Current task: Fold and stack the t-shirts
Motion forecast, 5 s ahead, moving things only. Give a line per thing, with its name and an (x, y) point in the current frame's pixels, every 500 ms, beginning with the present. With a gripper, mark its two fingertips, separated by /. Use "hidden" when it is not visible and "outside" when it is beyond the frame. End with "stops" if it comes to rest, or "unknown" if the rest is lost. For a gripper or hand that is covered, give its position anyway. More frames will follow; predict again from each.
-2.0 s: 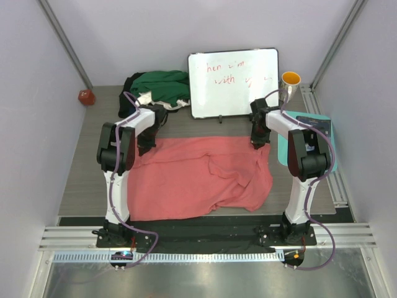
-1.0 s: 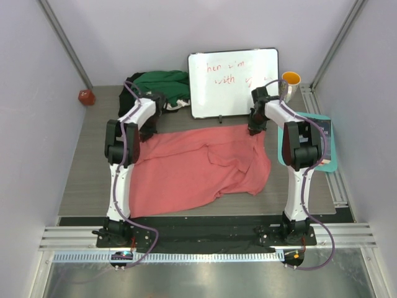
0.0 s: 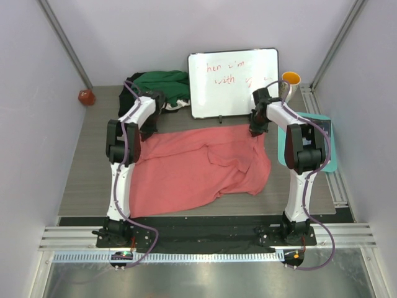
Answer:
robot's left gripper: (143, 140)/(143, 140) (145, 136)/(145, 136) (135, 119)/(143, 118) (129, 141)/(138, 139) (134, 145)/(141, 143) (135, 145)/(142, 143) (136, 146)/(143, 145) (140, 152)/(146, 151) stops
robot's right gripper: (254, 136)/(254, 136) (255, 136)/(255, 136) (260, 118)/(263, 119) (255, 161)/(262, 163) (249, 185)/(256, 189) (248, 190)/(255, 195) (248, 192)/(255, 198) (245, 188)/(252, 193) (245, 189)/(253, 193) (244, 193)/(253, 197) (243, 187)/(256, 193)

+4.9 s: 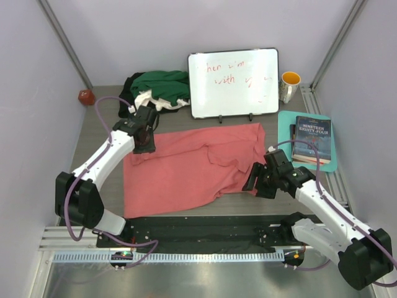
coral red t-shirt: (192, 168) (192, 168) (192, 168) (189, 167) (186, 165) stops
robot's right gripper: (243, 189)/(256, 195) (243, 190)/(255, 197) (249, 192)/(250, 193) (249, 177)/(249, 177) (240, 156)/(240, 156) (227, 148)/(231, 149) (237, 172)/(245, 173) (235, 172)/(245, 174) (236, 171)/(241, 172) (239, 167)/(239, 167) (232, 146)/(232, 146)

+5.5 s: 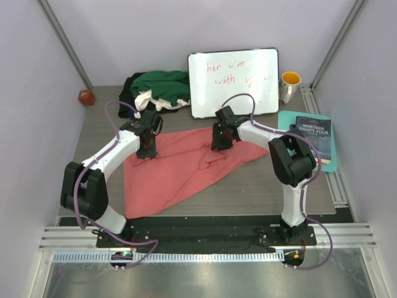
robot's right gripper: (212, 148)/(218, 149) (217, 135)/(226, 136) (217, 151)/(227, 152) (214, 155)/(224, 157) (212, 157)/(221, 159) (214, 161)/(219, 162) (214, 159)/(222, 161) (219, 152)/(227, 157) (216, 152)/(224, 159) (218, 154)/(220, 156) (219, 153)/(219, 153)

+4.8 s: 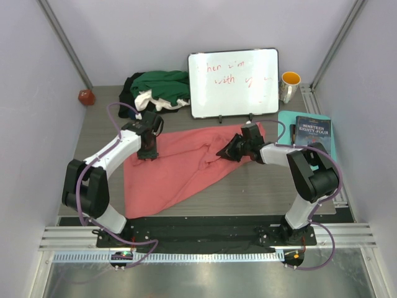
coral red t-shirt: (182, 163) (184, 162) (188, 160) (191, 158) stops
robot's left gripper: (146, 159)/(151, 159) (143, 160)/(152, 160) (138, 167)/(148, 167) (140, 170)/(150, 170) (131, 174)/(142, 174) (128, 177)/(139, 176) (131, 179)/(140, 179) (140, 183)/(140, 183) (133, 178)/(133, 178) (127, 179)/(141, 178) (132, 184)/(140, 184)
robot's right gripper: (218, 155)/(218, 155) (224, 143)/(224, 143) (232, 147)/(232, 147) (229, 131)/(229, 131) (232, 128)/(232, 128) (230, 129)/(230, 129) (230, 129)/(230, 129) (230, 129)/(230, 129) (232, 128)/(232, 128) stops

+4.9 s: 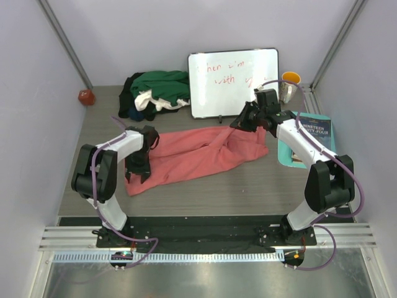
coral red t-shirt: (192, 156) (192, 156) (192, 155) (192, 153) (191, 150) (192, 151) (194, 158) (197, 164) (201, 166) stops
robot's left gripper: (130, 182)/(141, 182) (134, 184)/(138, 184) (133, 182)/(133, 182) (125, 166)/(125, 166) (119, 162)/(119, 162) (119, 163)/(119, 163) (121, 162)/(121, 162) (124, 160)/(124, 160) (129, 151)/(129, 151) (136, 152)/(136, 152) (139, 154)/(139, 154)
robot's right gripper: (232, 126)/(232, 126) (233, 126)/(234, 126) (235, 127)/(235, 127) (240, 132)/(240, 132) (249, 143)/(249, 143) (253, 157)/(253, 157) (262, 166)/(262, 166) (257, 168)/(257, 168) (253, 161)/(253, 161) (251, 151)/(251, 152) (250, 149)/(250, 150)

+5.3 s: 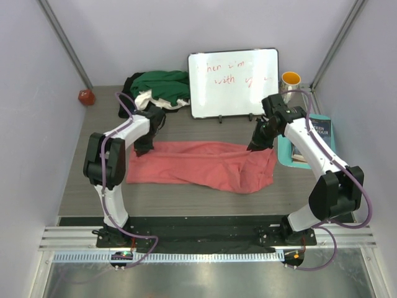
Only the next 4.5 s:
robot's left gripper: (138, 155)/(138, 155) (132, 158)/(132, 158) (124, 162)/(124, 162) (123, 164)/(124, 164) (128, 166)/(128, 166) (132, 167)/(132, 167) (136, 164)/(137, 164) (137, 159)/(138, 159) stops
robot's right gripper: (249, 150)/(249, 150) (249, 161)/(250, 161) (244, 170)/(244, 170) (248, 169)/(248, 169) (251, 173)/(251, 173) (247, 171)/(247, 171) (246, 167)/(246, 168) (245, 161)/(245, 162) (246, 160)/(247, 160) (244, 154)/(245, 154)

